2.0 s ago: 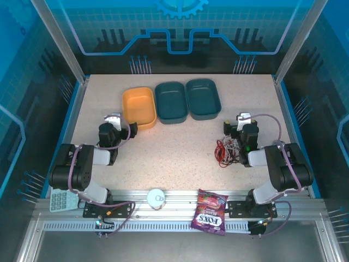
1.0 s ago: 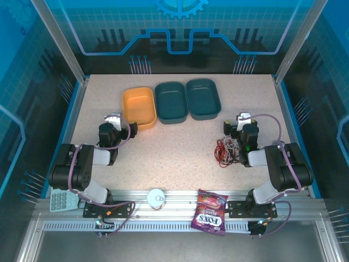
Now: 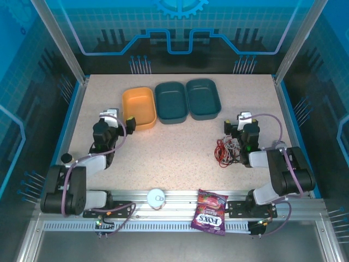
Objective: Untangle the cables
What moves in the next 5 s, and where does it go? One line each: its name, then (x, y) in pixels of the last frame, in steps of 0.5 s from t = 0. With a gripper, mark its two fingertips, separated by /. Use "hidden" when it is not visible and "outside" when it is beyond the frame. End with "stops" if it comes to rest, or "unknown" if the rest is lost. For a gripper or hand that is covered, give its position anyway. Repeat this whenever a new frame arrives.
red cable: (221, 149) (221, 149) (221, 149) (221, 149) (213, 147) (197, 144) (191, 142) (190, 141) (188, 138) (180, 133) (173, 131)
red cable: (222, 150) (222, 150) (222, 150) (222, 150) (214, 149) (199, 147) (192, 146) (192, 146) (193, 146) stops
red cable: (221, 154) (221, 154) (221, 154) (221, 154) (213, 154) (198, 152) (191, 152) stops
tangle of black, white and red cables: (229, 151) (229, 151) (229, 151) (229, 152) (220, 150) (205, 148) (198, 148) stops
robot's left gripper: (113, 116)/(132, 117) (114, 114)/(132, 114) (146, 127)/(162, 129) (157, 127)/(173, 129) (160, 126)/(175, 128) (163, 128)/(174, 129) (181, 130)/(187, 131) (182, 133)/(187, 134) (184, 132)/(185, 132) (173, 126)/(174, 126) (160, 124)/(161, 124)
robot's right gripper: (229, 121)/(248, 120) (243, 110)/(264, 114) (244, 140)/(259, 146) (228, 149)/(239, 154) (214, 151)/(216, 152) (194, 146)/(195, 146) (192, 149)/(193, 149) (191, 150)/(193, 150) (196, 149)/(198, 149) (201, 150)/(204, 150) (204, 152)/(208, 152)

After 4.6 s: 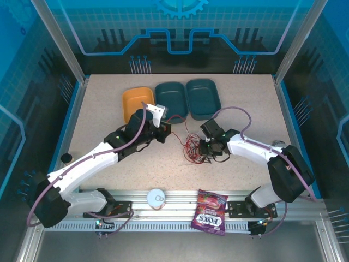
red cable: (179, 132) (171, 131) (164, 129) (156, 128) (159, 129) (159, 128) (158, 127) (157, 126) (153, 122) (144, 114) (137, 107)
red cable: (194, 146) (196, 147) (198, 147) (200, 148) stops
robot's left gripper: (170, 126)/(171, 126) (158, 123)/(158, 123) (147, 121)/(148, 121) (145, 120)/(146, 121) (153, 124)/(153, 124) (153, 123)/(154, 123) (152, 122)/(152, 122) (151, 120)/(151, 120) (149, 118)/(150, 118) (141, 113)/(142, 113) (125, 101)/(126, 101)
robot's right gripper: (202, 151)/(205, 152) (205, 152)/(209, 152) (210, 151)/(214, 152) (211, 150)/(216, 151) (197, 142)/(207, 141) (187, 141)/(200, 137) (188, 143)/(200, 140) (179, 142)/(191, 137) (178, 142)/(190, 136) (188, 142)/(194, 141) (189, 144)/(197, 142)

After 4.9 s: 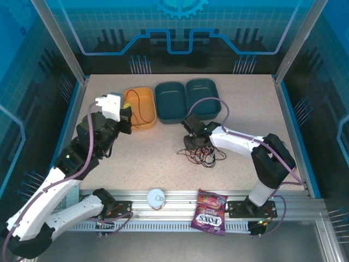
red cable: (136, 108) (138, 101) (140, 95) (141, 93) (140, 105) (140, 112) stops
robot's left gripper: (128, 104)/(128, 104) (124, 94)/(125, 95) (128, 81)/(129, 81) (139, 81)/(140, 81) (135, 91)/(136, 91) (137, 101)/(137, 101) (139, 104)/(140, 104) (137, 104)/(143, 103) (127, 97)/(145, 95) (127, 109)/(146, 104) (166, 140)/(182, 143)
robot's right gripper: (189, 144)/(197, 142) (188, 144)/(198, 141) (185, 140)/(203, 135) (189, 133)/(209, 130) (195, 131)/(215, 129) (198, 129)/(220, 128) (201, 130)/(222, 129) (201, 130)/(222, 129) (200, 131)/(222, 130) (200, 133)/(221, 132) (210, 137)/(230, 139)

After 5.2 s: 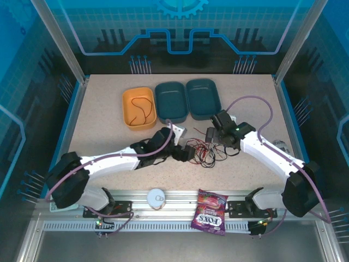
red cable: (202, 142) (202, 142) (201, 142) (201, 142) (201, 141) (199, 139) (197, 137) (193, 130) (185, 120) (166, 112) (148, 109)
robot's left gripper: (179, 143)/(193, 150) (191, 144)/(199, 151) (190, 146)/(196, 151) (193, 148)/(195, 150) (193, 143)/(194, 144) (192, 141)/(192, 141) (191, 136)/(191, 136) (186, 129)/(187, 129) (178, 124)/(178, 124) (157, 116)/(158, 116) (140, 113)/(140, 113)
robot's right gripper: (212, 136)/(232, 140) (218, 138)/(237, 144) (218, 139)/(238, 146) (218, 139)/(237, 145) (217, 138)/(236, 144) (210, 135)/(229, 140) (207, 139)/(226, 144) (206, 140)/(225, 144) (206, 140)/(225, 144) (206, 140)/(225, 144) (204, 137)/(223, 141)

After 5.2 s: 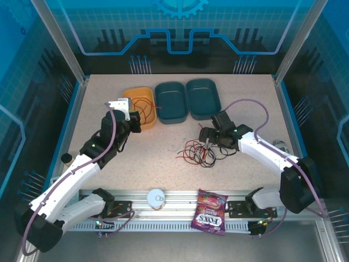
robot's left gripper: (136, 112)/(136, 112) (131, 107)/(132, 107) (132, 98)/(132, 98) (134, 102)/(134, 102) (136, 105)/(139, 104) (140, 108)/(147, 105) (134, 106)/(151, 101) (129, 118)/(146, 113) (124, 127)/(140, 121) (125, 129)/(142, 122) (126, 129)/(142, 122)
robot's right gripper: (204, 137)/(223, 141) (202, 137)/(221, 141) (202, 137)/(221, 141) (203, 137)/(222, 141) (203, 137)/(222, 141) (203, 137)/(222, 140) (201, 138)/(221, 141) (197, 140)/(213, 140) (194, 148)/(203, 146) (195, 151)/(201, 149) (196, 150)/(198, 149)

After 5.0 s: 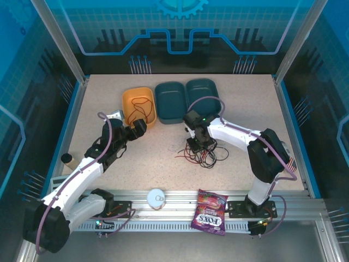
red cable: (193, 151) (193, 147) (191, 140) (188, 133) (186, 127) (183, 124) (171, 114) (160, 104) (148, 93) (141, 85) (145, 83)
robot's left gripper: (126, 129)/(142, 122) (128, 129)/(144, 123) (147, 129)/(161, 126) (166, 134)/(177, 135) (174, 137)/(182, 138) (177, 133)/(179, 133) (170, 122)/(171, 122) (162, 118)/(162, 118) (140, 96)/(140, 96) (133, 90)/(133, 90) (138, 87)/(138, 87)
robot's right gripper: (196, 150)/(198, 149) (196, 142)/(196, 142) (194, 134)/(194, 134) (192, 126)/(192, 126) (191, 122)/(191, 122) (191, 121)/(191, 121) (187, 122)/(190, 122) (182, 125)/(196, 120) (192, 122)/(211, 118) (193, 124)/(213, 121) (193, 124)/(213, 122)

